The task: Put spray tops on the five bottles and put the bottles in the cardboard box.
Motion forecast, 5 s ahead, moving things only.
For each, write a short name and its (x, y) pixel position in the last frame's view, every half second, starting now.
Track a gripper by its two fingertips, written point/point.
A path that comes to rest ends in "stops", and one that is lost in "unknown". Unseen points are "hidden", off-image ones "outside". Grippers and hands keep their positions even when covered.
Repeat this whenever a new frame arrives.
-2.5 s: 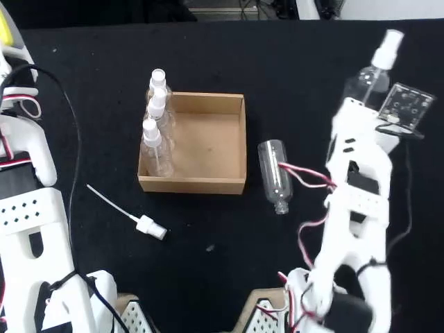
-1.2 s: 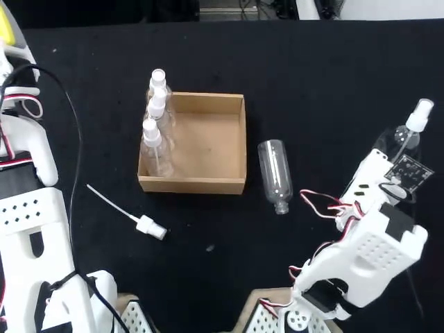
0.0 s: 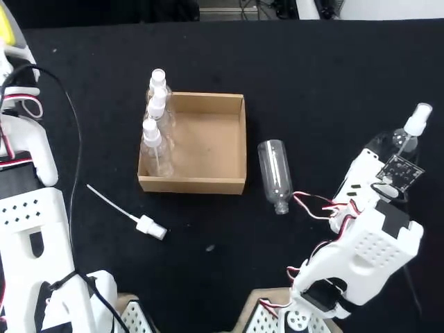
clear bottle with white spray top: (401, 147) (401, 151) (401, 154) (401, 154) (402, 154) (402, 154) (402, 154) (394, 150) (355, 128) (316, 107) (275, 88)
right gripper: (382, 133)/(411, 149) (381, 135)/(411, 151) (382, 136)/(413, 153) (387, 130)/(427, 155) (391, 126)/(437, 157) (391, 127)/(435, 155) (387, 130)/(420, 152) (375, 127)/(405, 144) (336, 110)/(368, 120) (298, 94)/(331, 97) (257, 79)/(291, 77)

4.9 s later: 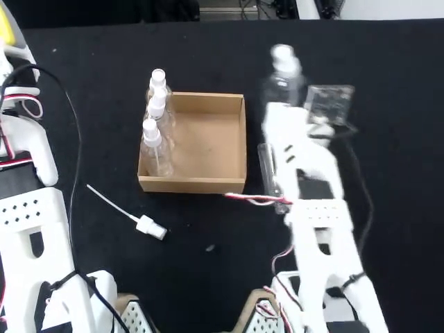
clear bottle with white spray top: (284, 90) (237, 78) (232, 84) (230, 101) stops
right gripper: (267, 80)/(301, 78) (219, 71)/(253, 69) (214, 73)/(248, 71) (214, 93)/(244, 91) (214, 93)/(244, 91) (214, 94)/(243, 89) (213, 94)/(243, 89) (212, 95)/(242, 90) (212, 95)/(243, 90) (213, 95)/(250, 91) (214, 96)/(261, 93)

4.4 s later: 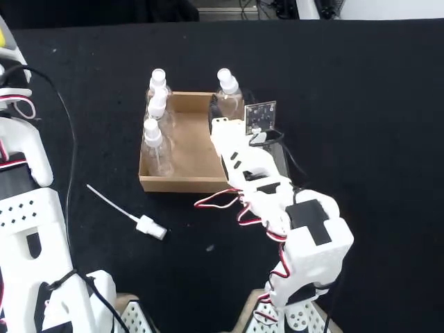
clear uncapped bottle: (275, 176) (275, 176) (275, 176) (275, 176) (275, 176) (275, 176) hidden hidden (275, 176) (275, 183) (276, 187)
right gripper: (213, 95)/(248, 90) (214, 96)/(259, 93) (214, 97)/(270, 95) (215, 97)/(275, 96) (216, 95)/(278, 95) (219, 98)/(283, 98) (231, 110)/(296, 110) (247, 132)/(305, 129) (261, 158)/(307, 153) (263, 174)/(297, 171) (264, 185)/(291, 184)

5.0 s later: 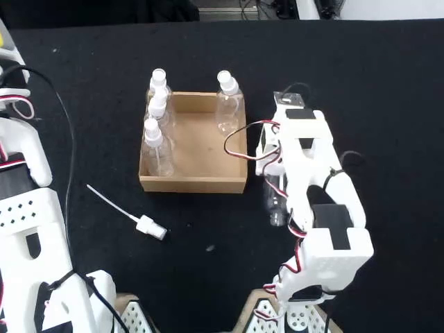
clear uncapped bottle: (276, 187) (348, 192) (367, 207) (368, 209) (367, 209) (367, 208) (366, 204) (364, 205) hidden hidden hidden
right gripper: (264, 185)/(291, 184) (338, 183)/(363, 194) (364, 194)/(380, 215) (366, 168)/(390, 176) (376, 191)/(376, 183) (382, 211)/(367, 189) (373, 217)/(374, 192) (362, 216)/(378, 198) (363, 210)/(385, 196) (362, 207)/(382, 192) (361, 201)/(381, 187)

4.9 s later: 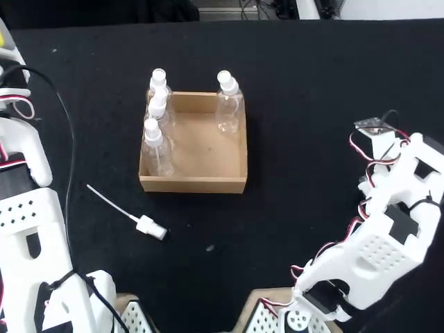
clear uncapped bottle: hidden hidden (336, 142) (296, 143) (293, 152) (279, 155) (268, 158) (268, 158) (268, 158) (282, 157) (288, 157)
white spray top with tube: (135, 216) (135, 216) (135, 216) (135, 216) (135, 216) (135, 216) (134, 217) (133, 221) (131, 228) (128, 228) hidden
left gripper: outside outside (21, 68)/(41, 60) (49, 152)/(60, 150) (78, 176)/(87, 180) (90, 183)/(99, 188) (97, 189)/(106, 195) (88, 192)/(96, 198) (82, 210)/(89, 219) (109, 223)/(117, 242) (140, 218)/(149, 241)
right gripper: (366, 210)/(384, 194) (342, 166)/(368, 159) (319, 122)/(352, 123) (275, 123)/(311, 121) (275, 131)/(309, 129) (260, 136)/(295, 132) (249, 140)/(283, 135) (249, 140)/(283, 135) (249, 140)/(283, 135) (264, 138)/(298, 135) (270, 137)/(304, 135)

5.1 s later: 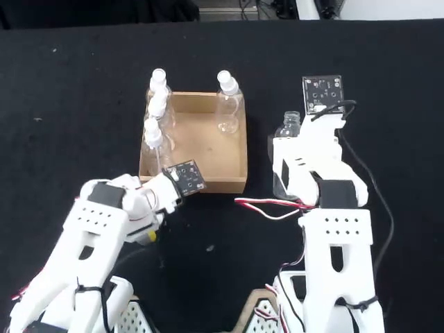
clear uncapped bottle: (288, 157) (288, 157) (288, 157) (288, 157) (283, 157) (260, 159) (247, 160) (245, 160) (243, 159) (242, 157) (239, 156)
white spray top with tube: hidden hidden hidden hidden (97, 237) hidden (79, 90) (121, 81) (163, 72) (194, 70) (215, 73)
left gripper: (146, 216)/(154, 240) (149, 216)/(157, 242) (148, 219)/(155, 241) (143, 221)/(149, 238) (117, 206)/(127, 219) (80, 146)/(101, 150) (69, 66)/(101, 67) (110, 54)/(143, 58) (150, 43)/(184, 49) (181, 43)/(216, 51) (203, 49)/(237, 58)
right gripper: (270, 137)/(304, 135) (270, 137)/(304, 135) (270, 137)/(304, 135) (270, 137)/(304, 135) (265, 137)/(299, 135) (242, 141)/(276, 136) (227, 143)/(261, 136) (225, 143)/(259, 134) (223, 142)/(258, 133) (222, 139)/(257, 130) (219, 138)/(254, 128)

